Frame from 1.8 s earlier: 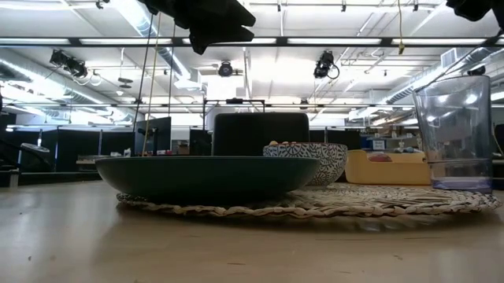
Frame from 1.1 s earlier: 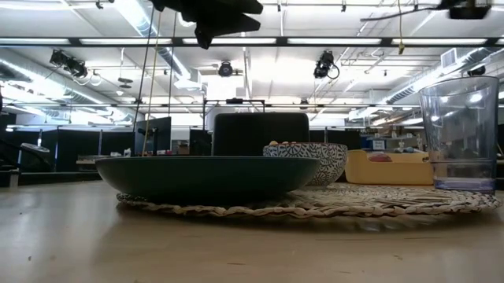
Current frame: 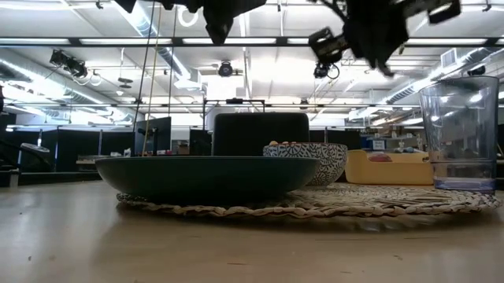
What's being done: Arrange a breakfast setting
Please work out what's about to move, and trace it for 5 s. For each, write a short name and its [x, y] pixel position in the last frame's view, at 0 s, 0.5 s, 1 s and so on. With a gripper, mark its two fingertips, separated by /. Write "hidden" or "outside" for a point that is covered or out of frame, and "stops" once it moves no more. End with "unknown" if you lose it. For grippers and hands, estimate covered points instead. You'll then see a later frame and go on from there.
iridescent purple spoon: [386, 69] [410, 137] [410, 152] [444, 152] [431, 90] [391, 82] [351, 73] [335, 70] [335, 69] [323, 64] [313, 54]
robot's left gripper: outside outside outside outside outside [304, 42]/[306, 21] [343, 48]/[351, 28] [343, 46]/[347, 37] [342, 49]/[347, 40] [342, 47]/[345, 41] [340, 43]/[341, 41]
robot's right gripper: [377, 62]/[377, 62] [368, 108]/[368, 108] [367, 117]/[367, 117] [397, 115]/[397, 115] [410, 76]/[410, 76] [354, 18]/[354, 18] [343, 34]/[343, 34] [341, 40]/[341, 40] [342, 41]/[342, 41] [333, 35]/[333, 35] [336, 26]/[330, 28]

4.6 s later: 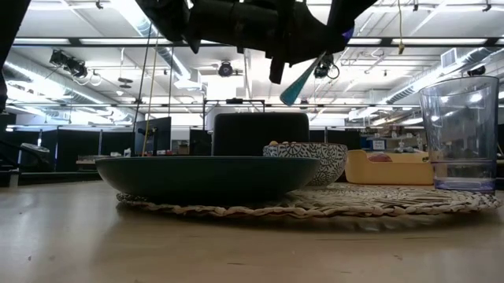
iridescent purple spoon: [320, 62] [312, 52] [304, 16] hidden hidden hidden hidden hidden hidden hidden [450, 57]
robot's left gripper: [342, 46]/[344, 43] [333, 36]/[334, 34] outside outside outside outside outside outside outside outside [220, 20]/[218, 11]
robot's right gripper: [331, 34]/[331, 34] [338, 13]/[332, 16] outside outside/[310, 0] outside outside outside outside outside [423, 4]/[423, 4] outside

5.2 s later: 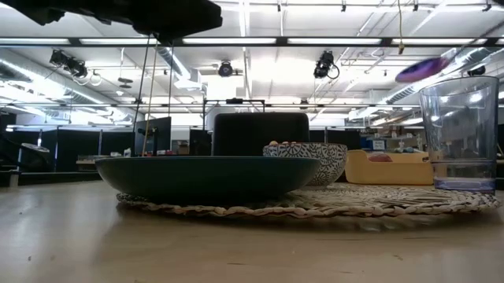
iridescent purple spoon: [450, 57] [440, 123] [421, 152] [396, 145] [393, 164] [386, 174] [384, 183] [381, 187] stops
robot's left gripper: [221, 20]/[219, 11] [222, 29]/[220, 21] [220, 29]/[218, 20] [219, 25]/[215, 14] [219, 25]/[215, 14] [219, 25]/[215, 15] [219, 25]/[215, 15] [219, 25]/[215, 15] [219, 25]/[215, 15] [218, 28]/[214, 18] [218, 30]/[214, 20]
robot's right gripper: outside outside [472, 148]/[472, 148] [424, 150]/[424, 150] [423, 167]/[423, 168] [406, 186]/[410, 188] [405, 184]/[417, 192] [416, 172]/[429, 181] [390, 179]/[403, 183] [378, 170]/[391, 174] [368, 190]/[387, 193]

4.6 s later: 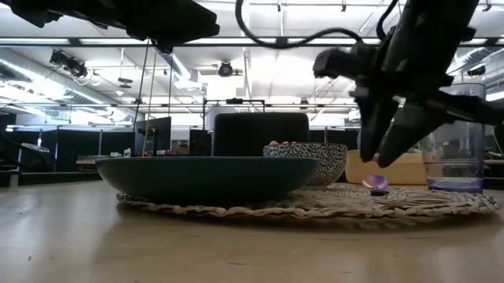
iridescent purple spoon: [377, 186] [380, 187] [392, 188] [407, 189] [416, 189] stops
dark green plate: [208, 178] [210, 179] [216, 179] [222, 180] stops
patterned cereal bowl: [306, 164] [306, 164] [311, 164] [316, 164] stops
woven placemat: [309, 200] [310, 201] [317, 202] [324, 203] [329, 204] stops
robot's left gripper: [218, 28]/[214, 18] [218, 30]/[214, 20] [218, 29]/[214, 19] [218, 29]/[214, 20] [218, 30]/[214, 20] [218, 29]/[214, 19] [218, 31]/[214, 21] [217, 35]/[213, 25] [215, 41]/[211, 32] stops
robot's right gripper: [365, 164]/[380, 169] [373, 192]/[393, 195] [397, 198]/[411, 199] [423, 194]/[437, 194] [432, 180]/[445, 180] [360, 45]/[369, 48] [362, 100]/[384, 97] [360, 142]/[384, 140] [364, 158]/[390, 156] [367, 164]/[392, 160] [368, 153]/[393, 149]

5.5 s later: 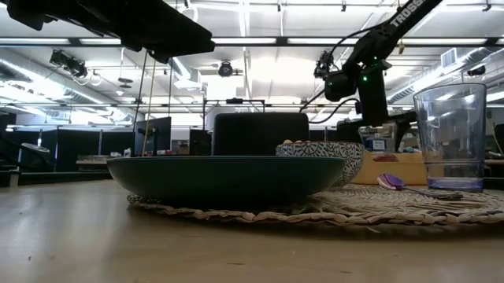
red apple: [385, 167] [383, 164] [382, 160] [384, 156] [378, 117] [329, 70] [264, 71] [230, 113] [225, 141] [226, 147] [226, 145]
robot's left gripper: [214, 45]/[210, 37] [214, 45]/[210, 36] [214, 45]/[210, 36] [214, 45]/[210, 37] [216, 48]/[213, 40] [223, 42]/[221, 32] [197, 37]/[194, 30] [157, 51]/[151, 42] [174, 81]/[175, 75] [192, 107]/[194, 102] [216, 105]/[218, 100]
robot's right gripper: [365, 156]/[395, 153] [365, 166]/[400, 162] [366, 174]/[399, 169] [369, 172]/[399, 167] [364, 129]/[393, 126] [319, 69]/[343, 75] [239, 54]/[263, 64] [196, 102]/[223, 103] [195, 135]/[222, 131] [199, 143]/[225, 137] [198, 140]/[224, 132]

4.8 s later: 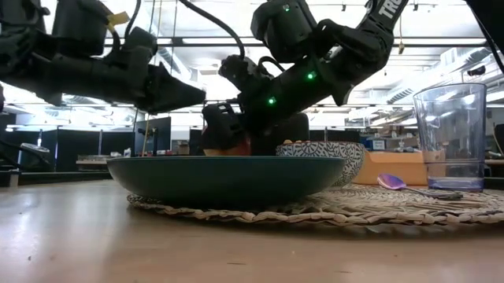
red apple: [227, 147] [226, 143] [227, 142] [229, 141] [232, 144] [236, 149] [240, 154] [237, 154] [233, 155] [230, 155] [229, 151]
robot's left gripper: [204, 99]/[205, 95] [225, 112]/[228, 106] [226, 110]/[227, 110] [234, 115]/[234, 114] [234, 117]/[234, 116] [244, 132]/[245, 132] [244, 132]/[247, 130] [244, 130]/[249, 127] [246, 121]/[251, 118] [246, 127]/[250, 124] [253, 119]/[253, 119]
robot's right gripper: [200, 143]/[225, 134] [199, 136]/[225, 128] [199, 136]/[226, 127] [205, 125]/[233, 117] [226, 88]/[250, 90] [231, 47]/[254, 59] [230, 39]/[254, 57] stops

